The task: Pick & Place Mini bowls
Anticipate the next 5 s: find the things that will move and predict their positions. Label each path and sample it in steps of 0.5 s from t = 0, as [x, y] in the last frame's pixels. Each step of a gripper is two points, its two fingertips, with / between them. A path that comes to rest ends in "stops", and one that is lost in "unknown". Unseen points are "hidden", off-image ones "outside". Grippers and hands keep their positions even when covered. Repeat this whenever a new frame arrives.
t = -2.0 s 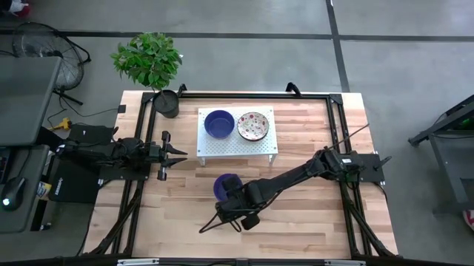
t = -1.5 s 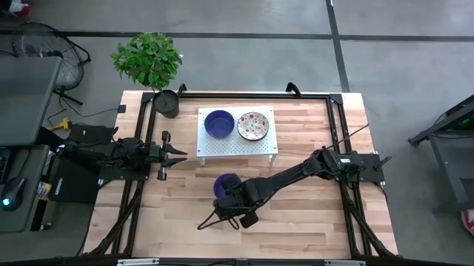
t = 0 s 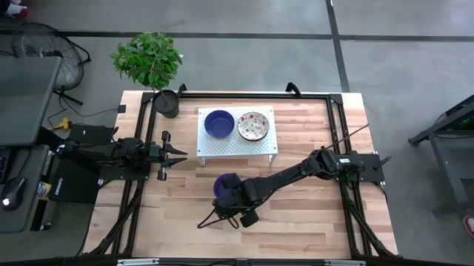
blue mini bowl: [228, 188] [228, 188] [228, 188] [228, 188] [228, 188] [228, 189] [223, 187] [220, 187] [218, 181] [216, 162] [214, 137]
right gripper: [232, 194]/[237, 202] [232, 194]/[237, 202] [233, 195]/[237, 201] [233, 197]/[236, 200] [233, 197]/[236, 200] [233, 198]/[235, 201] [229, 197]/[231, 200] [227, 197]/[229, 200] [225, 192]/[228, 194] [224, 173]/[226, 176] [223, 146]/[225, 149]

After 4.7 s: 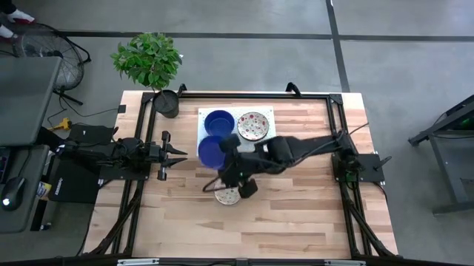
blue mini bowl: [215, 152] [214, 126] [218, 117] [216, 115] [217, 117] [218, 120] [218, 122] stops
right gripper: [224, 163]/[226, 166] [223, 135]/[225, 138] [227, 126]/[229, 129] [226, 123]/[228, 126] [227, 123]/[229, 126] [227, 126]/[230, 129] [228, 129]/[230, 132] [228, 129]/[230, 132] [227, 128]/[232, 134] stops

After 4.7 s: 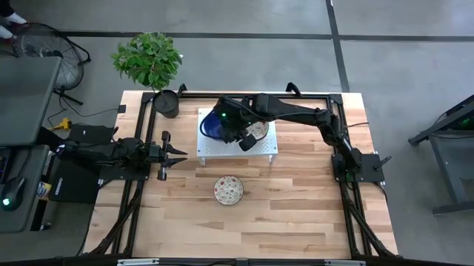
right gripper: [225, 126]/[231, 135] [224, 126]/[229, 136] [222, 131]/[224, 140] [219, 136]/[218, 144] [220, 136]/[217, 143] [221, 135]/[216, 142] [222, 142]/[218, 150] [229, 165]/[226, 174] [238, 187]/[239, 198] [242, 195]/[247, 205] [240, 198]/[246, 207]

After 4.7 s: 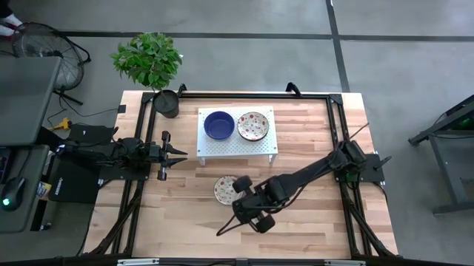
right gripper: [241, 197]/[248, 206] [238, 199]/[245, 208] [236, 199]/[243, 208] [234, 196]/[240, 205] [233, 194]/[239, 203] [233, 194]/[239, 202] [233, 195]/[238, 201] [233, 195]/[237, 201] [233, 197]/[236, 200] stops

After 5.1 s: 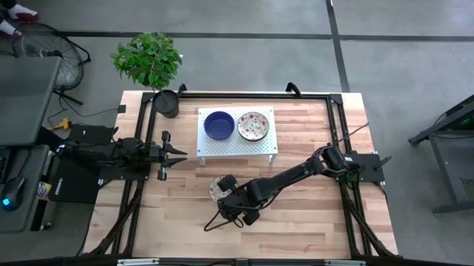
white patterned mini bowl: [224, 190] [218, 190] [213, 190] [207, 191] [207, 178] [215, 157] [230, 138] [244, 125] [256, 116] [253, 122] [251, 123]
right gripper: [231, 198]/[233, 201] [226, 199]/[229, 202] [222, 199]/[224, 202] [217, 200]/[219, 203] [219, 188]/[221, 191] [227, 167]/[229, 169] [239, 149]/[240, 152] [250, 138]/[250, 141] [258, 130]/[258, 133] [254, 135]/[254, 138] [252, 135]/[252, 138]

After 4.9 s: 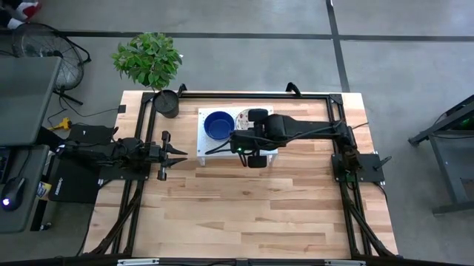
right gripper: [252, 135]/[252, 138] [251, 135]/[251, 138] [251, 135]/[251, 139] [251, 134]/[251, 140] [251, 133]/[251, 141] [251, 132]/[250, 143] [253, 131]/[251, 142] [256, 131]/[253, 141] [254, 125]/[248, 133] [258, 118]/[252, 126] [260, 129]/[255, 133]

